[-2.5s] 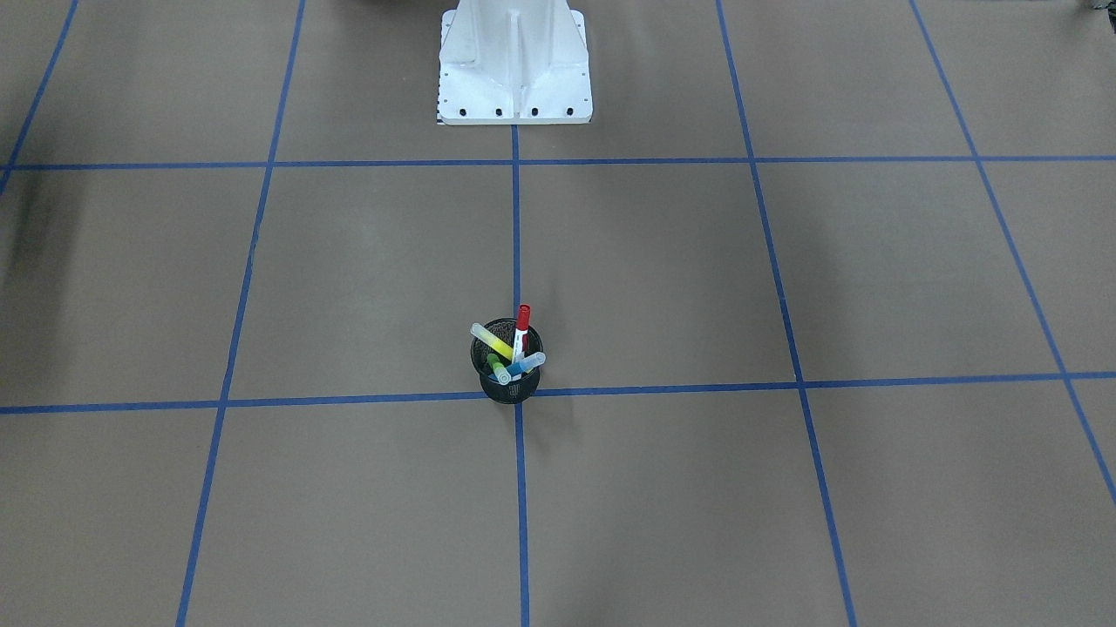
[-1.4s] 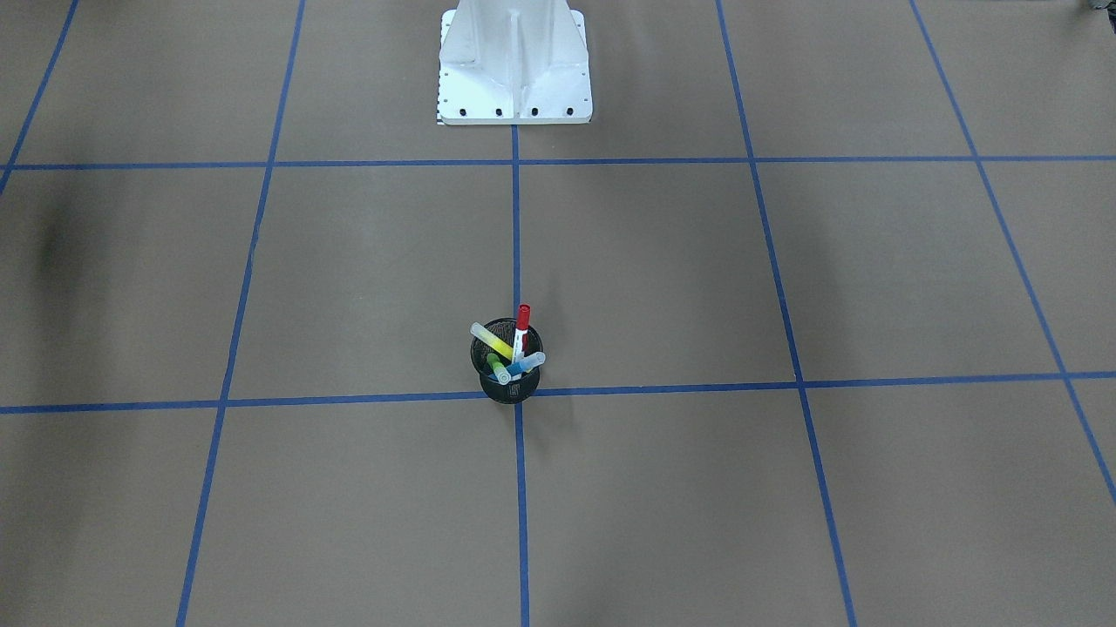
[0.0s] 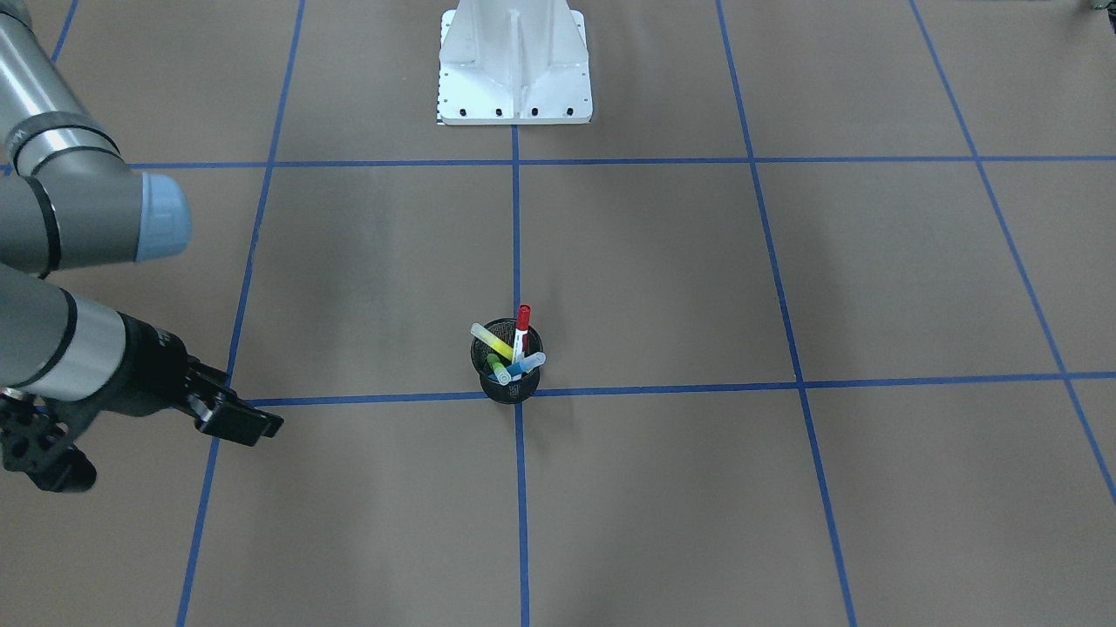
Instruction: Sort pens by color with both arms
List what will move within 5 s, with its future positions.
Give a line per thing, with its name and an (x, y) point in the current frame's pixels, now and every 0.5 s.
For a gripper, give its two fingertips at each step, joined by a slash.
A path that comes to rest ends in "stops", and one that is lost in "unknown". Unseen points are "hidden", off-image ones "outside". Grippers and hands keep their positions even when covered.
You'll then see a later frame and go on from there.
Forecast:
robot's right gripper: (322, 442)/(269, 405) (446, 411)/(390, 372) (498, 406)/(457, 345) (544, 387)/(512, 327) (552, 371)/(527, 327) (543, 366)/(525, 334) (543, 365)/(525, 334) (540, 363)/(524, 336) (542, 361)/(525, 334) (544, 355)/(529, 332) (543, 349)/(534, 335)

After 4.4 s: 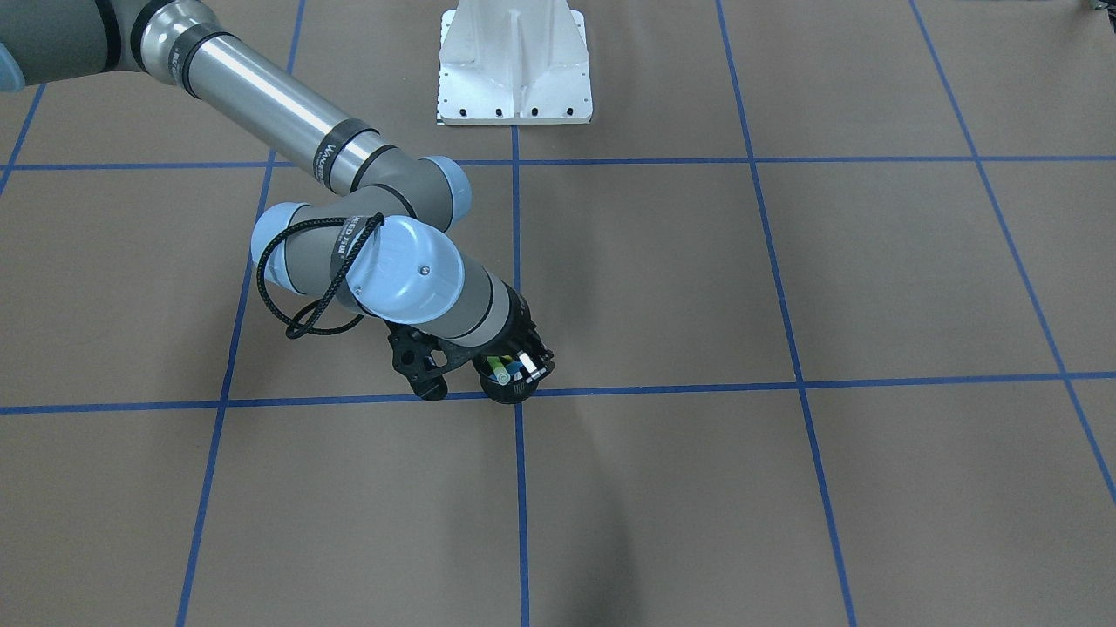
blue pen: (520, 369) (520, 369) (520, 369) (500, 375) (486, 392) (480, 415) (478, 443) (479, 473) (486, 470) (497, 448) (500, 441)
robot's left gripper: outside outside outside outside outside outside outside/(1077, 381) (897, 311)/(820, 319) (701, 278)/(630, 292) (599, 304)/(531, 318) (557, 319)/(491, 335)
robot's right gripper: (544, 357)/(528, 331) (544, 351)/(532, 333) (543, 346)/(535, 335) (532, 341)/(525, 330) (510, 329)/(502, 317) (499, 333)/(490, 323) (458, 436)/(446, 432) (459, 464)/(447, 462) (452, 460)/(438, 460) (450, 464)/(416, 463) (435, 465)/(391, 462)

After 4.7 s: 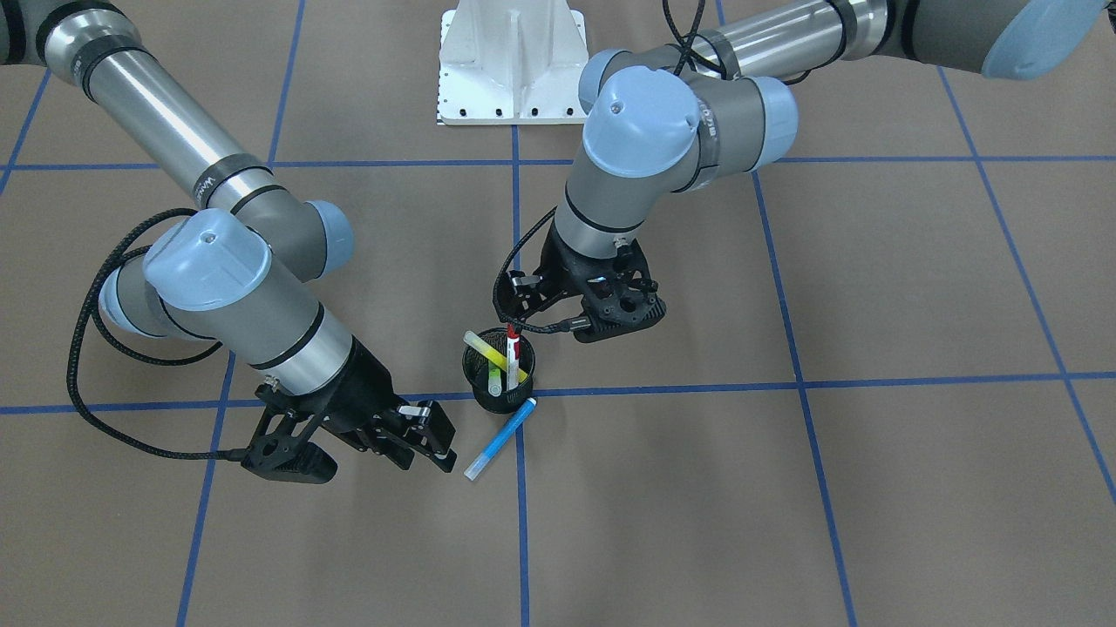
red and white marker: (513, 357) (513, 357) (513, 357) (513, 357) (514, 357) (516, 357) (527, 359) (544, 363) (563, 399) (580, 468) (579, 468)
robot's left gripper: (585, 310)/(518, 325) (548, 318)/(483, 333) (536, 318)/(481, 329) (528, 323)/(493, 330) (526, 327)/(502, 331) (521, 329)/(508, 331) (517, 315)/(504, 316) (540, 277)/(525, 278) (575, 370)/(560, 370) (601, 455)/(587, 456) (587, 446)/(574, 447)
robot's right gripper: (450, 465)/(412, 463) (412, 462)/(365, 455) (347, 433)/(291, 408) (275, 392)/(224, 361) (205, 389)/(150, 364) (132, 397)/(54, 383) outside outside (76, 368)/(2, 355) (220, 353)/(149, 344) (277, 340)/(212, 337)

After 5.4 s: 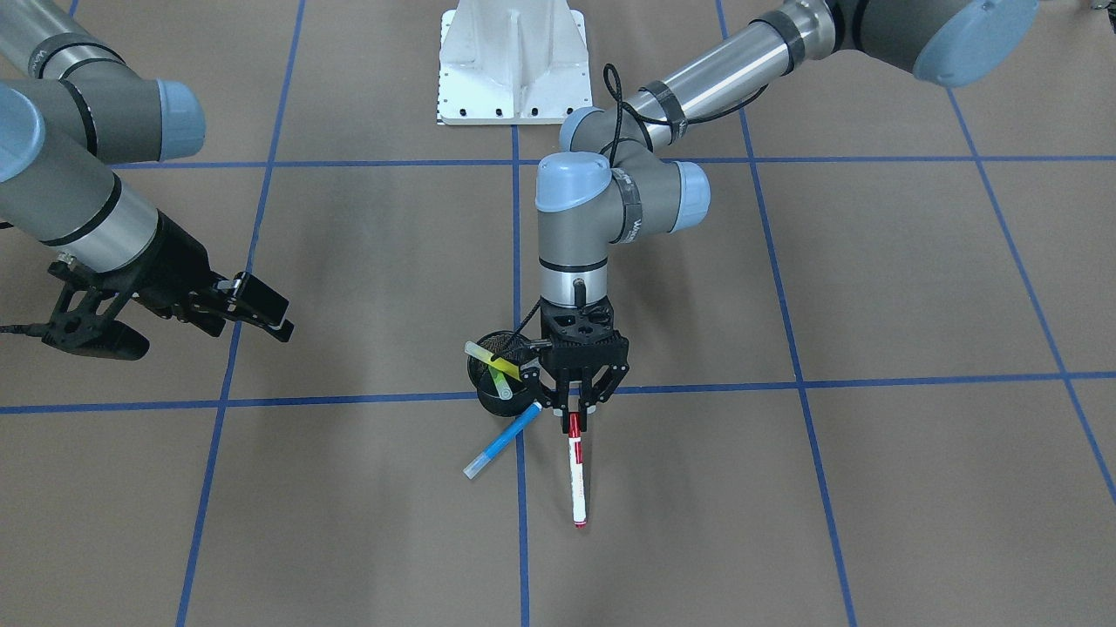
robot's left gripper: (579, 430)/(566, 431) (602, 416)/(539, 417) (667, 409)/(588, 409) (771, 347)/(685, 351) (924, 307)/(831, 309) (1111, 311)/(1008, 303) outside outside outside outside outside/(1090, 331)
robot's right gripper: (287, 336)/(224, 332) (312, 326)/(247, 326) (338, 354)/(276, 369) (459, 358)/(397, 385) (509, 357)/(451, 387) (515, 386)/(468, 409) (512, 397)/(474, 415) (515, 398)/(483, 413) (511, 399)/(491, 408) (511, 398)/(496, 404) (512, 395)/(501, 399)

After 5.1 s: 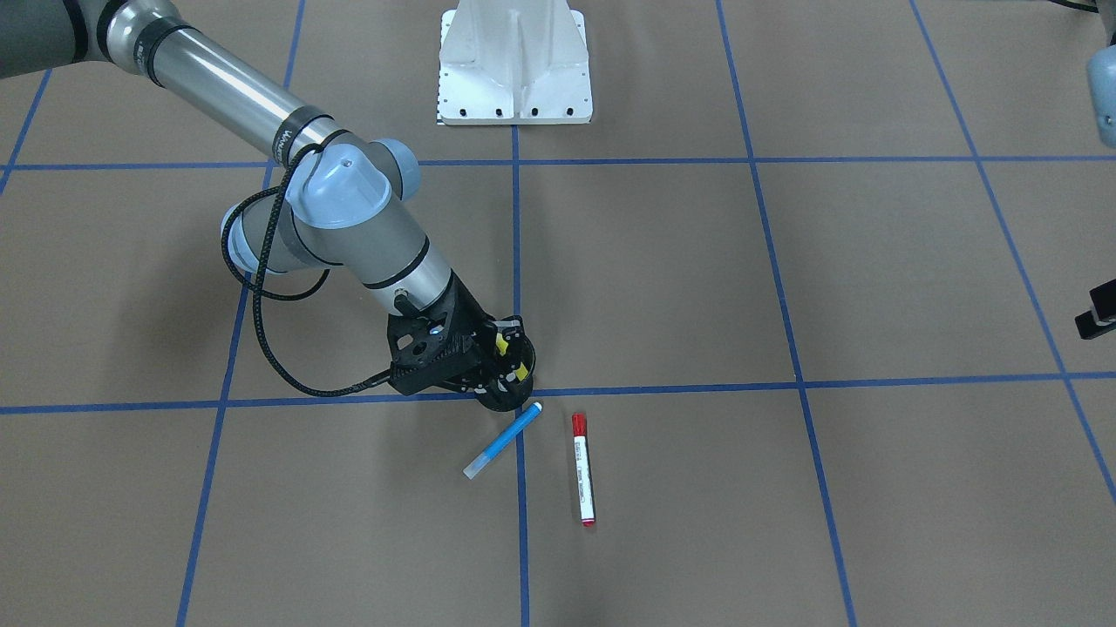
green pen: (502, 373) (507, 370) (512, 367) (521, 374) (551, 428) (585, 423) (607, 420) hidden hidden hidden hidden
robot's left gripper: outside/(1086, 331) outside/(1077, 327) outside/(1072, 325) outside/(1070, 322) outside/(1038, 328) stops
robot's right gripper: (513, 393)/(502, 398) (514, 385)/(503, 390) (499, 394)/(488, 399) (527, 411)/(514, 415) (537, 481)/(524, 483) (599, 494)/(585, 495) (610, 474)/(596, 476) (614, 465)/(601, 467) (627, 466)/(613, 469) (633, 469)/(619, 471) (636, 461)/(623, 463)

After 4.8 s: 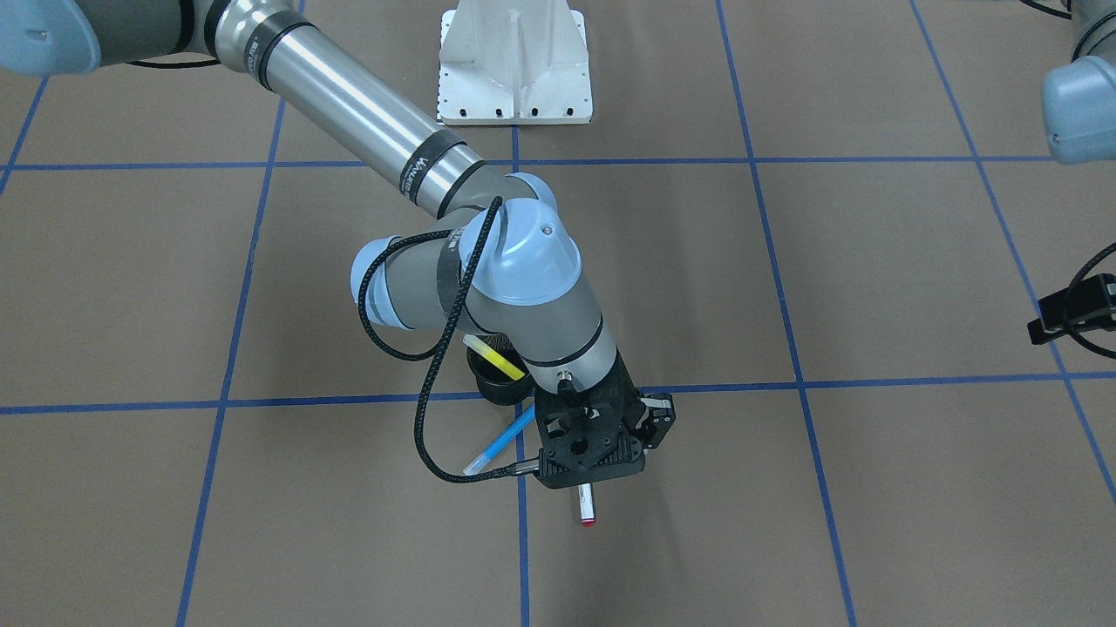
robot's left gripper: outside/(1037, 336) outside/(1036, 336) outside/(1037, 336) outside/(1037, 337) outside/(1037, 338) (1071, 346)/(984, 353) (922, 343)/(841, 362) (761, 351)/(693, 391) (622, 351)/(581, 409) (549, 348)/(525, 405) (514, 328)/(491, 383)
robot's right gripper: (636, 463)/(623, 466) (627, 460)/(614, 463) (617, 460)/(605, 462) (617, 459)/(605, 461) (624, 463)/(600, 467) (635, 462)/(589, 469) (541, 509)/(485, 513) (330, 526)/(269, 518) (179, 493)/(121, 468) (55, 423)/outside outside

